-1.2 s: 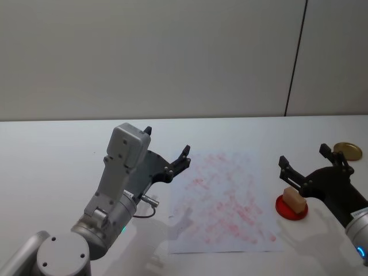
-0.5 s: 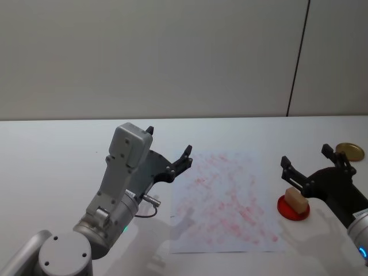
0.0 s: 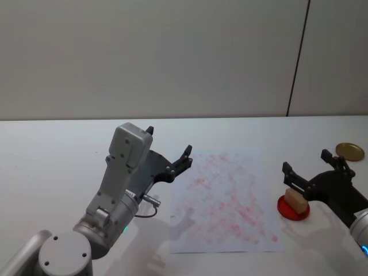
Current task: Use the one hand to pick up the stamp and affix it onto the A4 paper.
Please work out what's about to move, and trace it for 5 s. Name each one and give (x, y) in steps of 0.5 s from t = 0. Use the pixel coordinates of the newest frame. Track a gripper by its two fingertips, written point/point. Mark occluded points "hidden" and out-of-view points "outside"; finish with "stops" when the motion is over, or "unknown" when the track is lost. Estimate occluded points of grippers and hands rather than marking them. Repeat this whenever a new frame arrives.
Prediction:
wooden block stamp: (297, 200) (297, 200) (297, 200) (297, 200) (295, 197) (285, 183) (265, 181) (250, 185) (245, 196) (240, 207) (240, 213)
robot's right gripper: (285, 167)/(321, 154) (284, 184)/(317, 170) (280, 197)/(312, 183) (282, 201)/(304, 191) (292, 200)/(300, 196) (287, 187)/(295, 183) (261, 179)/(268, 175) (243, 190)/(249, 185) (235, 202)/(242, 197) (236, 210)/(242, 205) (238, 215)/(244, 210)

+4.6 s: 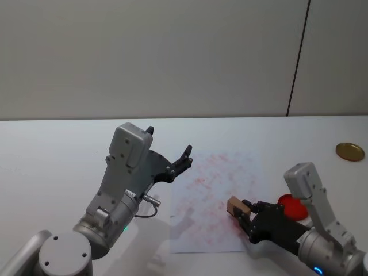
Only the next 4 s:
wooden block stamp: (239, 209) (240, 214) (241, 215) (251, 196) (267, 176) (286, 182) (294, 195) (296, 199) (296, 199)
robot's right gripper: (236, 211)/(242, 206) (238, 216)/(244, 211) (239, 219)/(245, 214) (242, 207)/(248, 202) (267, 177)/(273, 172) (286, 182)/(293, 178) (291, 198)/(298, 194) (290, 202)/(299, 197) (281, 201)/(304, 188)

